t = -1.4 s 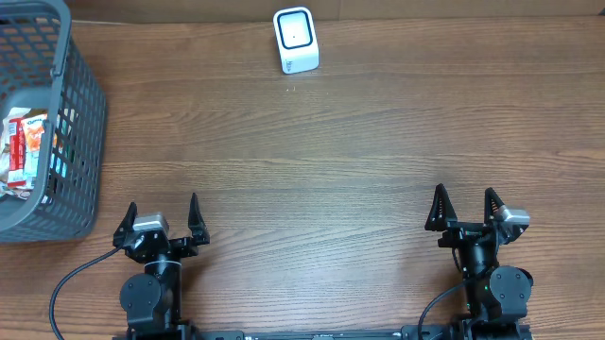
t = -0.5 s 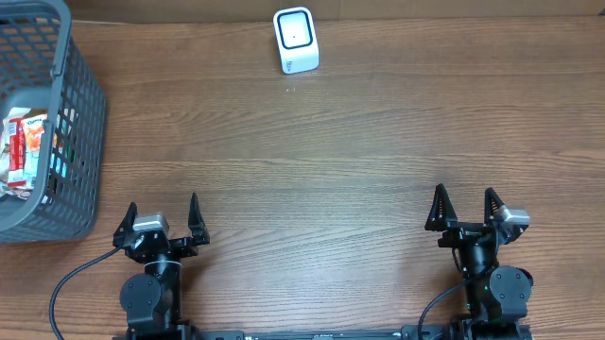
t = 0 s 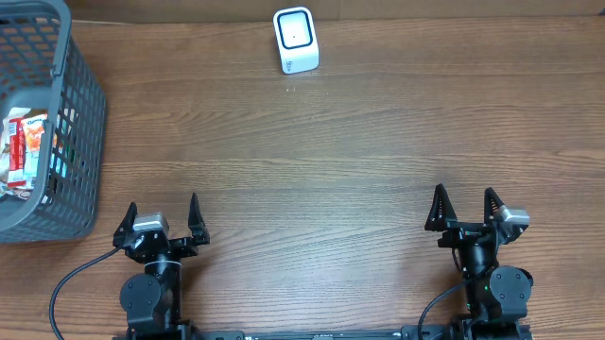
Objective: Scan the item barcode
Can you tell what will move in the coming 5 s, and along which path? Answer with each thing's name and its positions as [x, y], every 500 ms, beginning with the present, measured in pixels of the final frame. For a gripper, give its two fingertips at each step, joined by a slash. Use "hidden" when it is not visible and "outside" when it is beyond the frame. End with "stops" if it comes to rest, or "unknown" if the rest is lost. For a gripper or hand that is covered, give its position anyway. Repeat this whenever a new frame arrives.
robot's left gripper: [137, 205]/[187, 197] [137, 205]/[187, 197] [136, 205]/[187, 197] [137, 205]/[187, 197] [120, 220]/[181, 216] [92, 237]/[167, 234] [74, 91]/[147, 85] outside/[10, 70] outside outside/[7, 117] [21, 141]/[63, 119]

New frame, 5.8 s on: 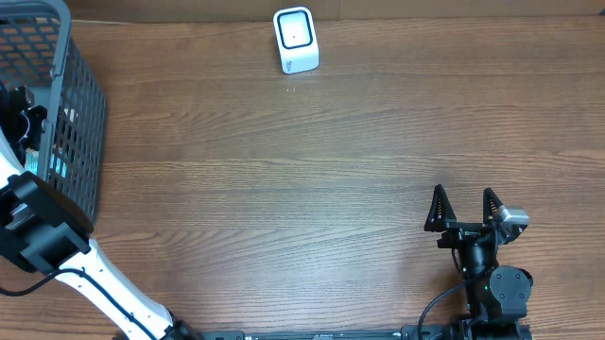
teal wipes packet: [42, 158] [45, 156] hidden hidden [51, 49] [221, 72] [333, 119] [388, 150] [405, 171] stops
green-lidded jar: hidden hidden hidden hidden [68, 32] [244, 76] hidden hidden [401, 177] stops
small orange packet: hidden hidden hidden hidden [19, 13] [221, 40] hidden hidden hidden hidden hidden
robot's left gripper: [33, 159]/[75, 138] [49, 165]/[76, 150] [27, 142]/[50, 130] outside [24, 42]/[58, 33] [211, 67]/[242, 73] [337, 113]/[362, 122] [386, 155]/[410, 160] [391, 171]/[417, 177] [387, 168]/[432, 179] [387, 158]/[424, 171]

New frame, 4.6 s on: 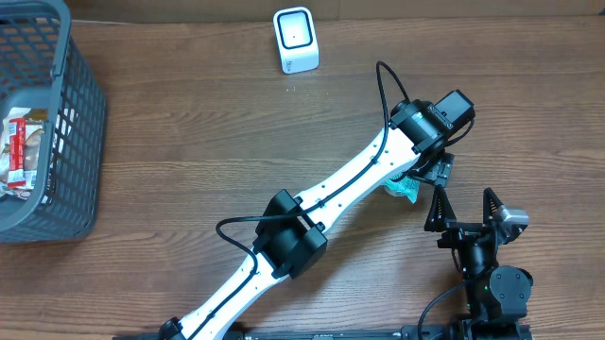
teal wipes packet: [408, 176] [407, 175] [406, 174] [406, 174] [406, 175] [401, 179] [369, 173] [330, 164] stops
robot's left gripper: [388, 165]/[433, 177] [384, 156]/[422, 169] [389, 149]/[423, 160] [390, 156]/[426, 169] [395, 160]/[418, 170] [400, 168]/[401, 168] [368, 156]/[369, 156] [346, 145]/[358, 149] [350, 151]/[381, 161] [336, 145]/[383, 162] [314, 103]/[333, 106]

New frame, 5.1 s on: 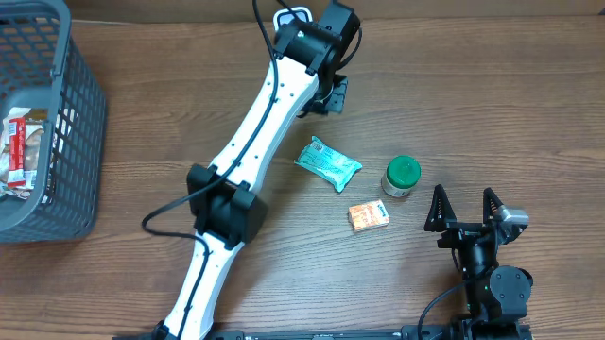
teal wipes packet: [328, 163] [329, 171] [363, 212] stops
green-lidded jar: [401, 177] [401, 177] [404, 178] [411, 184] stops
small orange packet: [369, 215] [369, 215] [383, 257] stops
robot's left gripper: [319, 107]/[320, 107] [323, 162]/[323, 162] [369, 202]/[369, 202] [367, 192]/[367, 192] [264, 70]/[268, 70] outside/[26, 53] outside/[27, 127] [13, 170]/[56, 146] [15, 164]/[57, 142] [10, 152]/[53, 133] [18, 156]/[60, 138]

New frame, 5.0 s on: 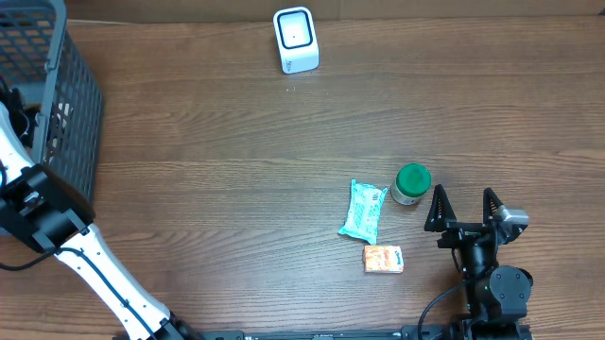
beige snack pouch: [25, 147] [25, 147] [15, 122] hidden [102, 59] [217, 128] [256, 177] [263, 193] stops
red stick packet: hidden hidden hidden hidden [83, 51] [203, 117] [248, 171] [259, 192] stops
robot's left gripper: [18, 156]/[60, 138] [42, 151]/[44, 150] [40, 137]/[42, 136] outside [45, 49]/[48, 48] [232, 120]/[234, 119] [260, 176]/[262, 175] [264, 191]/[266, 190] [244, 208]/[287, 198] [254, 188]/[270, 186] [264, 184]/[265, 184]

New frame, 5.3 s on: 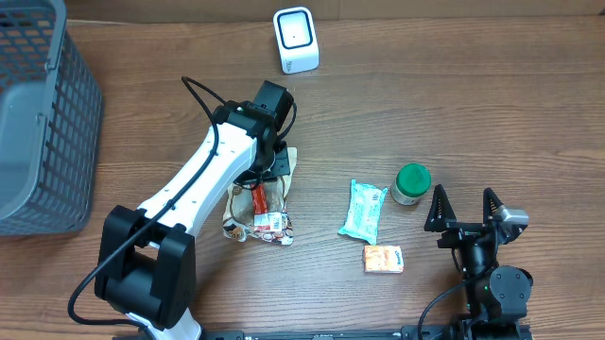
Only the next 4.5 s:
robot's left gripper: [265, 177]/[265, 177] [261, 173]/[270, 172] [245, 175]/[286, 170] [246, 169]/[291, 163] [252, 154]/[296, 148] [245, 141]/[290, 132] [243, 140]/[289, 131] [235, 136]/[281, 129] [234, 129]/[281, 127] [234, 129]/[281, 127]
robot's right gripper: [439, 187]/[485, 189] [440, 187]/[485, 189] [440, 187]/[485, 189] [430, 190]/[473, 187] [426, 195]/[462, 192] [484, 189]/[534, 192] [471, 140]/[511, 151] [413, 184]/[441, 189] [346, 209]/[377, 210] [341, 212]/[372, 213]

